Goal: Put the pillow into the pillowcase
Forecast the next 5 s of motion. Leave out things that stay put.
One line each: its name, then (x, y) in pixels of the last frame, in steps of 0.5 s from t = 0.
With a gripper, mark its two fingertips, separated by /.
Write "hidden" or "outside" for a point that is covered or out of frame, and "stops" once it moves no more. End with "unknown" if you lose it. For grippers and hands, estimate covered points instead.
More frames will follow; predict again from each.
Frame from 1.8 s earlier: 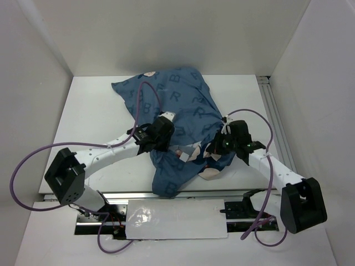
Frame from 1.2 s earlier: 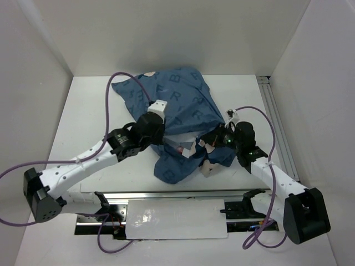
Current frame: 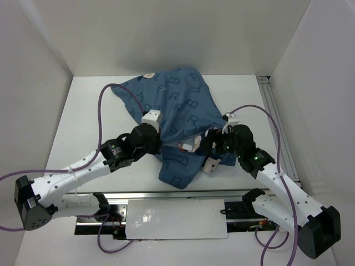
robot's left gripper: (162, 142)/(162, 142) (162, 139)/(162, 139) (161, 139)/(161, 139) (161, 139)/(161, 139) (162, 142)/(162, 142) (166, 138)/(166, 138) (166, 149)/(166, 149) (150, 165)/(167, 169) (161, 178)/(175, 183) (176, 176)/(176, 176) (165, 173)/(165, 173)
robot's right gripper: (200, 144)/(215, 141) (195, 148)/(195, 148) (191, 145)/(200, 141) (191, 150)/(197, 148) (188, 134)/(188, 134) (174, 141)/(174, 141) (184, 124)/(195, 127) (201, 118)/(220, 120) (228, 129)/(246, 135) (231, 141)/(231, 141) (248, 133)/(248, 133)

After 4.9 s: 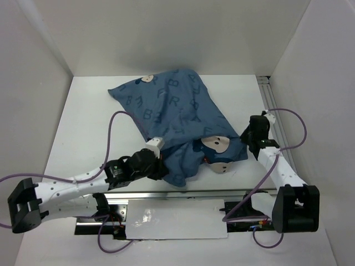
blue cartoon-print pillowcase: (179, 121) (184, 125) (185, 125) (186, 123) (186, 119) (186, 118) (186, 118) (186, 118) (171, 105) (149, 85) (158, 93)
robot's left gripper: (168, 171)/(168, 171) (154, 186)/(168, 192) (156, 124)/(175, 124) (154, 103)/(166, 102) (145, 117)/(161, 116) (100, 140)/(114, 128) (103, 164)/(113, 150) (112, 149)/(112, 149) (93, 117)/(93, 117) (56, 13)/(56, 13) (0, 11)/(0, 11)
robot's right gripper: (245, 136)/(245, 136) (254, 120)/(257, 122) (236, 109)/(253, 117) (214, 130)/(230, 135) (213, 98)/(228, 103) (243, 113)/(258, 125) (242, 146)/(254, 161) (238, 152)/(246, 164) (260, 127)/(260, 127) (268, 103)/(268, 103) (313, 73)/(313, 73)

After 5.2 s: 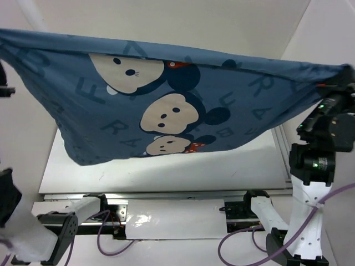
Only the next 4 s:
blue cartoon-print pillowcase: (162, 96) (168, 124) (178, 143) (180, 148) stops
robot's left gripper: outside outside (91, 84)/(91, 84) (93, 100)/(106, 90) (96, 107)/(111, 97) (126, 134)/(142, 129) (129, 136)/(145, 131) (118, 123)/(136, 116) (98, 139)/(116, 129)
robot's right gripper: (352, 66)/(352, 66) outside (261, 87)/(261, 87) (237, 85)/(252, 92) (235, 90)/(251, 98) (235, 113)/(240, 116) (235, 89)/(242, 94) (238, 82)/(252, 91) (243, 103)/(260, 112)

